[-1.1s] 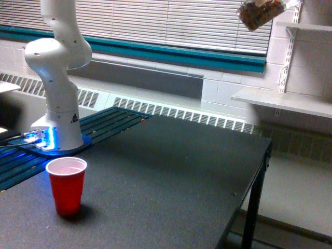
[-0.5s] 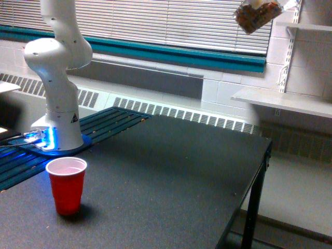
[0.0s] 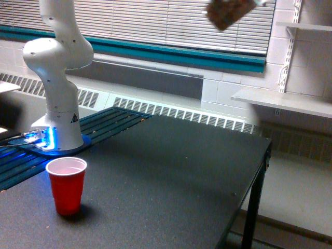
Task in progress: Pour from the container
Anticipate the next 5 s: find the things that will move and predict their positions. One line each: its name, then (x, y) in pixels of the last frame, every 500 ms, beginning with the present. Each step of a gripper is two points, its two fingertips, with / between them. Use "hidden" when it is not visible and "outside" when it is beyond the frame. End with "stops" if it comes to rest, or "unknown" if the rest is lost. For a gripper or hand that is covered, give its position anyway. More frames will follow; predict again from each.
clear plastic cup of snacks: (237, 4) (169, 10) (115, 22) (70, 35) (53, 62) (45, 73) (39, 85) (33, 90) (28, 91) (29, 93) (30, 96)
gripper: (230, 5)/(231, 6) (162, 13)/(164, 15) (107, 30)/(110, 32) (63, 46)/(66, 48) (47, 73)/(50, 73) (41, 81)/(43, 82) (36, 92)/(38, 93) (30, 97)/(32, 98) (23, 97)/(25, 98) (27, 100)/(28, 101) (29, 102)/(31, 103)

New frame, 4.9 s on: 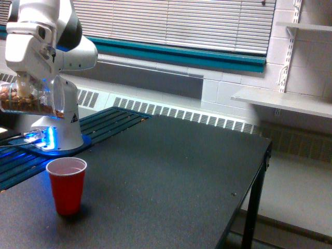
clear plastic cup of snacks: (31, 95) (27, 98) (25, 96) (26, 93) (27, 92) (25, 91) (23, 90) (22, 88) (24, 85) (26, 82) (23, 80)
gripper: (29, 102)/(31, 103) (25, 103)/(27, 104) (23, 102)/(24, 103) (24, 98)/(25, 99) (26, 97)/(27, 98) (23, 95)/(24, 96) (21, 94)/(22, 95) (20, 92)/(21, 93) (25, 88)/(25, 89) (24, 85)/(24, 86) (21, 83)/(21, 84)

